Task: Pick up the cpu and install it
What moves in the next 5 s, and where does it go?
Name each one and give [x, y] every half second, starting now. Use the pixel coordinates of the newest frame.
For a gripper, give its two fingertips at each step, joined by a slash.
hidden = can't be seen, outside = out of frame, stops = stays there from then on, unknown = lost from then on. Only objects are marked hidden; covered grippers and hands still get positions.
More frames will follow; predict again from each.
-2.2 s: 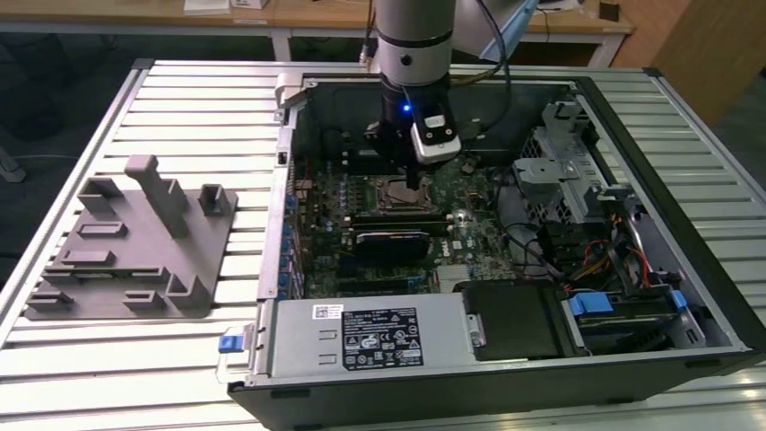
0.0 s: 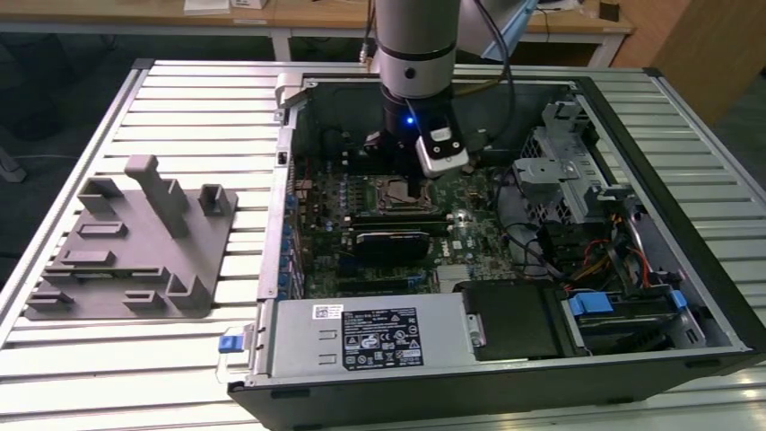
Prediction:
gripper: [414, 193]/[413, 193] [412, 197]/[412, 196] [408, 200]/[408, 200] [402, 202]/[402, 202] [395, 205]/[394, 205] [391, 206]/[390, 206] [389, 206]/[388, 206] stops

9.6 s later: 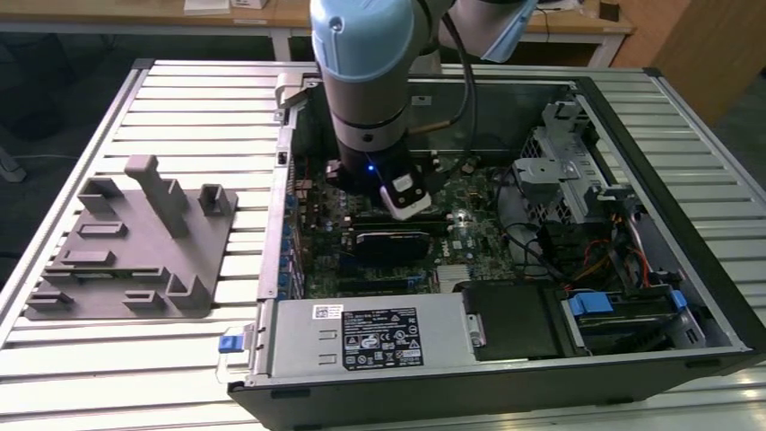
gripper: [377, 202]/[376, 202] [377, 192]/[377, 192] [378, 182]/[377, 182] [382, 181]/[382, 181] [393, 181]/[393, 181] [401, 182]/[401, 182] [403, 185]/[403, 185] [403, 188]/[403, 188] [400, 192]/[400, 192] [395, 195]/[394, 195] [390, 197]/[390, 197]

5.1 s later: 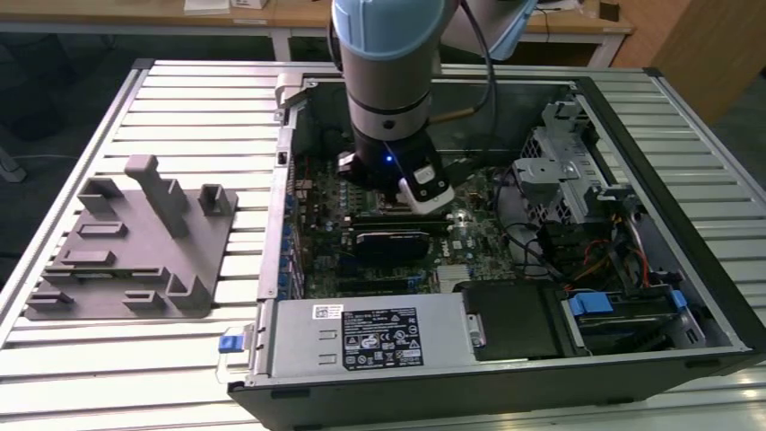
gripper: [390, 198]/[389, 198] [387, 201]/[386, 201] [383, 204]/[382, 204] [382, 206]/[381, 206] [382, 209]/[381, 209] [382, 209]/[381, 209] [381, 206]/[380, 206] [380, 205]/[379, 205] [378, 206]/[378, 206] stops

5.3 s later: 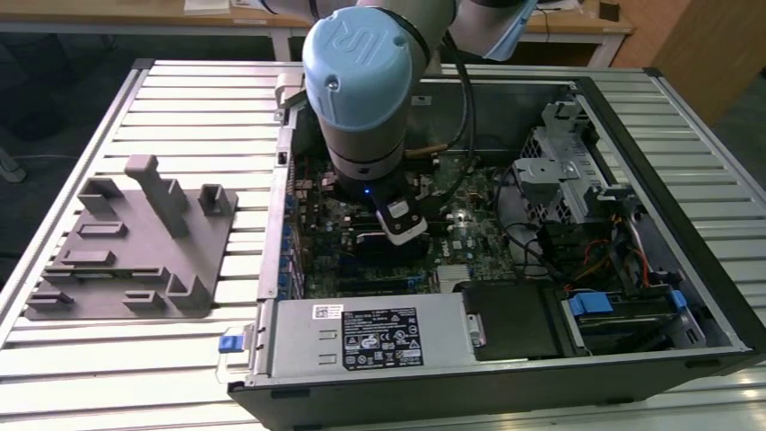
gripper: [373, 207]/[373, 207] [373, 206]/[373, 206] [373, 206]/[373, 205] [373, 206]/[373, 206] [373, 207]/[373, 207] [373, 207]/[373, 207] [373, 203]/[373, 203] [374, 193]/[373, 193] [374, 185]/[374, 185] [376, 189]/[376, 189] [380, 192]/[379, 192]

